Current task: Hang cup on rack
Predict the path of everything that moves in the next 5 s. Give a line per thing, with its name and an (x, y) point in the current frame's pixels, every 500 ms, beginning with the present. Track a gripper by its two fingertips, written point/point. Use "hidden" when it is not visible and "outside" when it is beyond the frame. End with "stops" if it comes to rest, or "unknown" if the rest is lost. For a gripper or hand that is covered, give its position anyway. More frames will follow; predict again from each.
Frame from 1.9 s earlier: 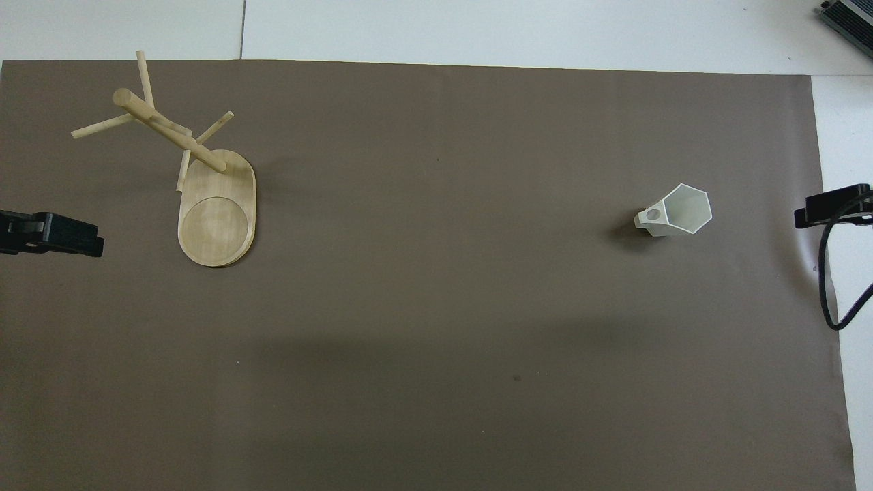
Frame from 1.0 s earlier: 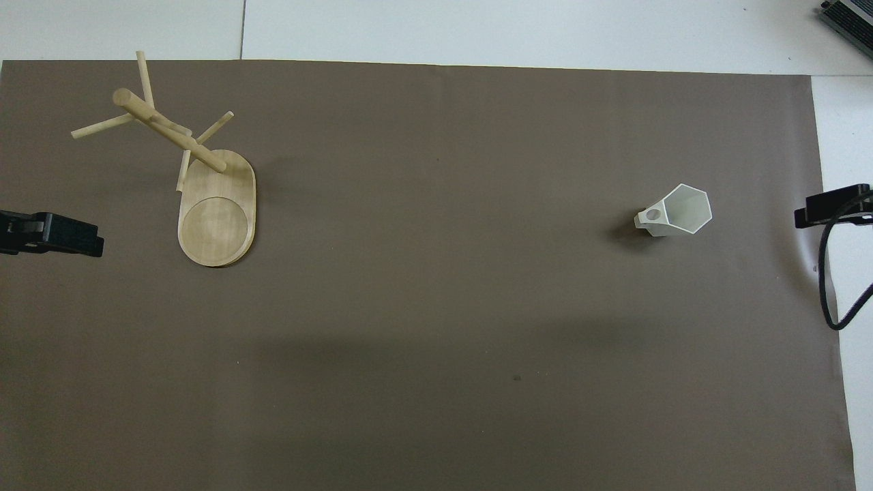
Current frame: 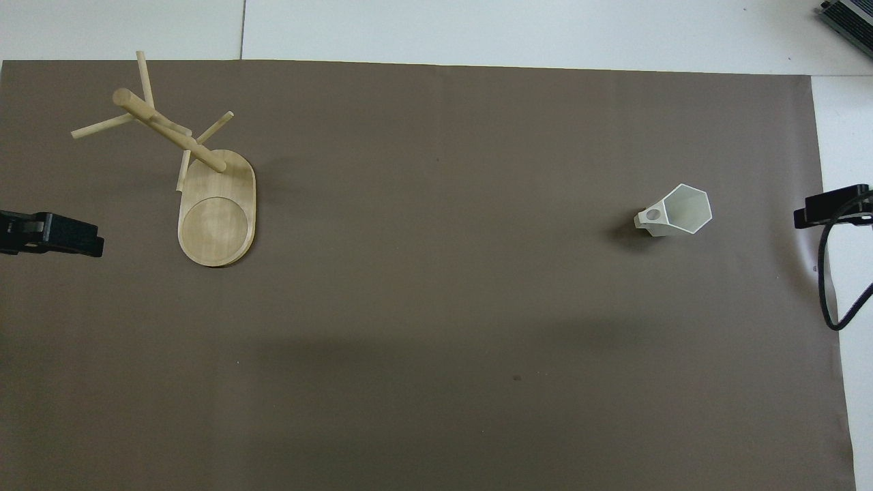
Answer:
robot's right gripper: outside/(801, 219) outside/(801, 219) (864, 209)/(792, 207) (817, 215)/(753, 213) (766, 212)/(710, 211) (754, 207)/(700, 207) (744, 210)/(692, 210) (737, 213)/(686, 212) (732, 216)/(683, 215) (716, 216)/(692, 216) (706, 217)/(700, 217)

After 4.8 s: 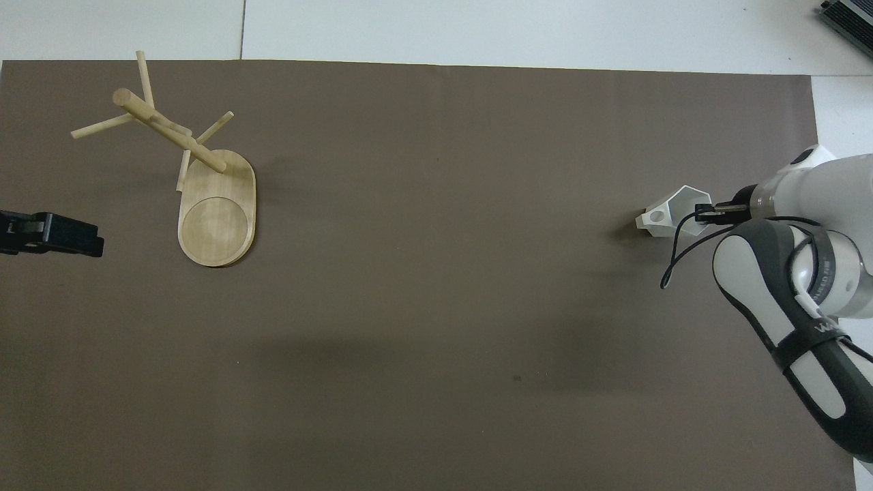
white faceted cup: (677, 213) (678, 213) (678, 213) (674, 207) (634, 216) (565, 232) (450, 250) (373, 258) (341, 265) (305, 273) (301, 271)
robot's left gripper: (95, 248)/(16, 247) (95, 248)/(16, 247) (95, 248)/(16, 247) (96, 248)/(17, 247) (103, 263)/(23, 278) (155, 309)/(95, 364) (175, 279)/(160, 355) (174, 237)/(183, 311) (225, 233)/(230, 305) (282, 237)/(286, 309) (289, 244)/(289, 317)
robot's right gripper: (710, 217)/(697, 217) (704, 215)/(701, 215) (704, 215)/(701, 215) (702, 209)/(699, 210) (675, 213)/(672, 213) (602, 233)/(599, 233) (484, 256)/(481, 256) (401, 269)/(397, 269) (383, 276)/(379, 276) (344, 284)/(340, 283) (344, 283)/(340, 282)

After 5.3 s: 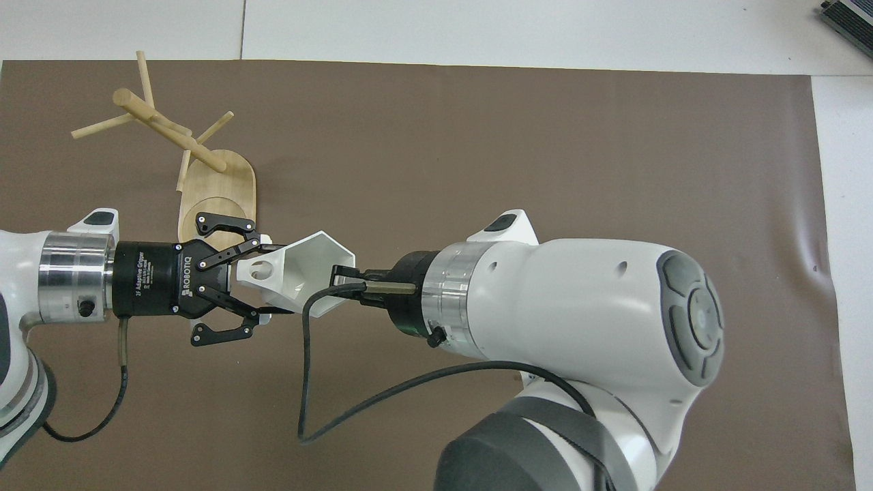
white faceted cup: (299, 274) (299, 276) (298, 281) (281, 289) (264, 261) (253, 214) (240, 177) (223, 148) (216, 136) (207, 132) (197, 128)
robot's left gripper: (291, 251)/(291, 306) (292, 253)/(292, 306) (292, 256)/(291, 310) (273, 263)/(270, 314) (239, 253)/(246, 298) (217, 214)/(239, 246) (219, 188)/(246, 215) (205, 163)/(235, 187) (197, 154)/(228, 174) (191, 152)/(224, 169) (184, 150)/(217, 163)
robot's right gripper: (342, 286)/(339, 285) (343, 286)/(337, 285) (367, 286)/(321, 280) (386, 282)/(317, 277) (418, 255)/(354, 246) (512, 198)/(457, 178) (612, 184)/(553, 179) (695, 174)/(638, 181) (784, 176)/(724, 183) (838, 176)/(769, 185) (860, 201)/(788, 204)

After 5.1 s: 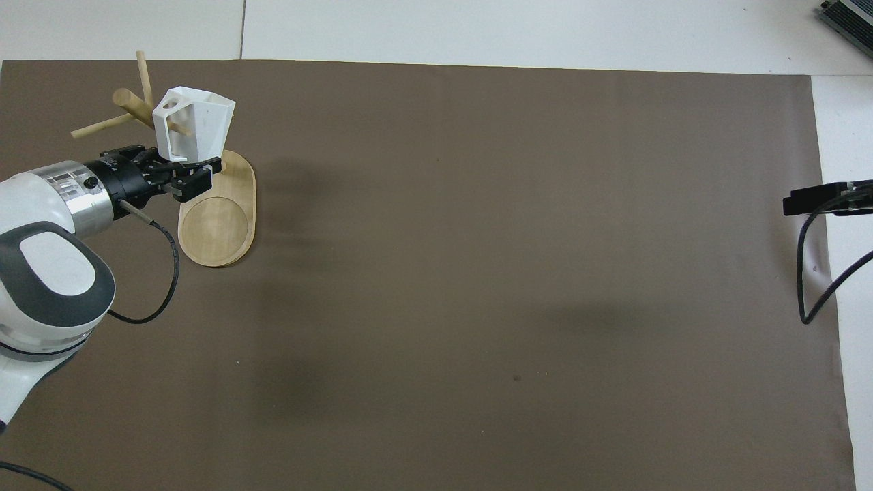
robot's left gripper: (183, 151)/(216, 162) (177, 153)/(210, 160) (168, 152)/(216, 162) (177, 161)/(223, 175) (149, 181)/(195, 206) (115, 185)/(158, 230) (86, 158)/(105, 224) (92, 160)/(64, 221) (94, 181)/(37, 221) (79, 208)/(4, 227) (81, 236)/outside
robot's right gripper: (862, 204)/(789, 206) (868, 224)/(794, 224) (859, 237)/(786, 231) stops

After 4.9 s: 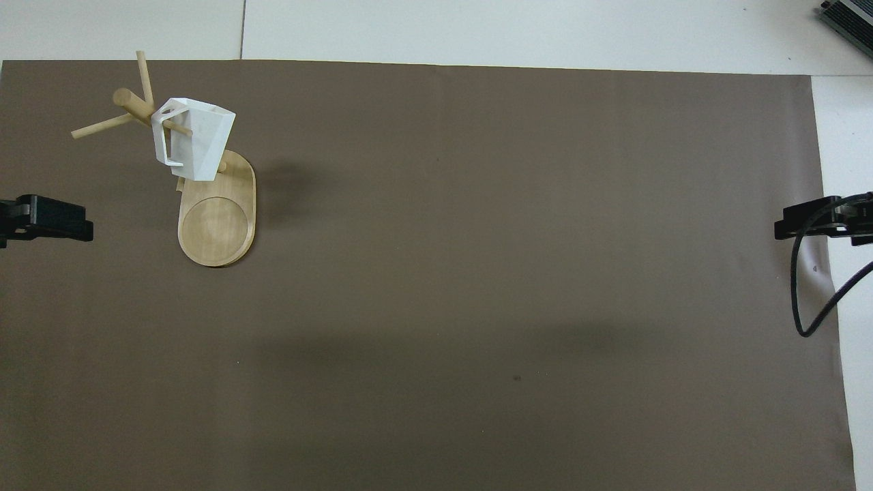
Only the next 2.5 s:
robot's left gripper: (84, 234)/(2, 241) (90, 239)/(8, 244) (83, 256)/(1, 262) (83, 249)/(0, 255) stops

